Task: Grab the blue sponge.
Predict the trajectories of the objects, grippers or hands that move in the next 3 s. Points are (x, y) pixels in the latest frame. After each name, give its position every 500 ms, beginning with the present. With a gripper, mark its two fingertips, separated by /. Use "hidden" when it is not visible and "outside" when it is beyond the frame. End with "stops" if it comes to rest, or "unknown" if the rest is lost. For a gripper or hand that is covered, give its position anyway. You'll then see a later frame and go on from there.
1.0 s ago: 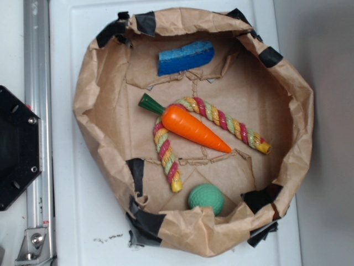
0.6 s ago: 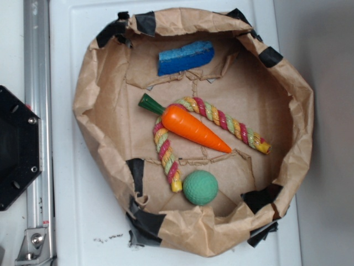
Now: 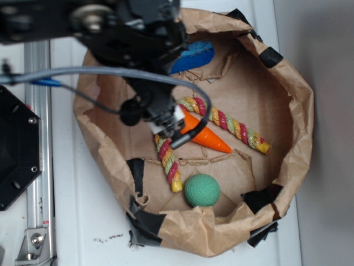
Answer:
black robot gripper: (167, 132)/(159, 75) (190, 118)/(188, 61) (195, 104)/(194, 46) (193, 97)/(193, 38) (194, 90)/(194, 37) (197, 81)/(197, 40) (199, 75)/(197, 49)

